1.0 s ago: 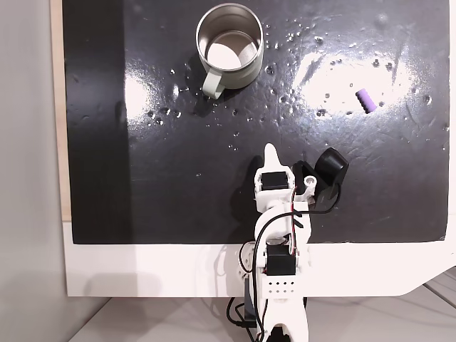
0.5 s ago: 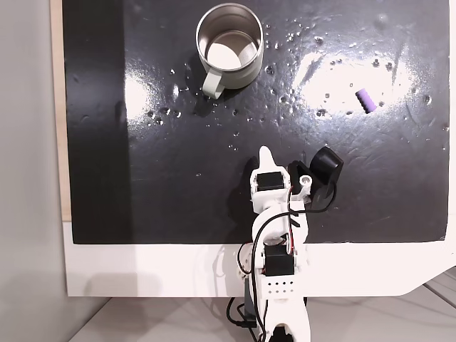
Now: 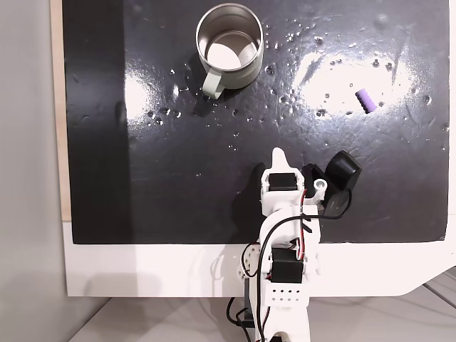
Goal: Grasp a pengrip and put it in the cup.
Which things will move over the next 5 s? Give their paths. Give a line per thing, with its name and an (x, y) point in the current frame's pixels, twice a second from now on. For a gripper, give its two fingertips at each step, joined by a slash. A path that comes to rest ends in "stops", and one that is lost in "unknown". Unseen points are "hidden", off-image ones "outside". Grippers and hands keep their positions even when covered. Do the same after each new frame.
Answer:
purple pen grip: (366, 100) (366, 100) (366, 100) (366, 100) (366, 100) (366, 100) (366, 100) (362, 99) (355, 94) (347, 90) (322, 71)
gripper: (282, 149)/(282, 149) (313, 147)/(313, 147) (322, 143)/(322, 143) (342, 150)/(342, 150) (361, 142)/(361, 142) (379, 123)/(389, 113) (366, 117)/(388, 100) (362, 115)/(382, 99) (363, 113)/(363, 112) (357, 103)/(358, 102) (333, 68)/(333, 67)

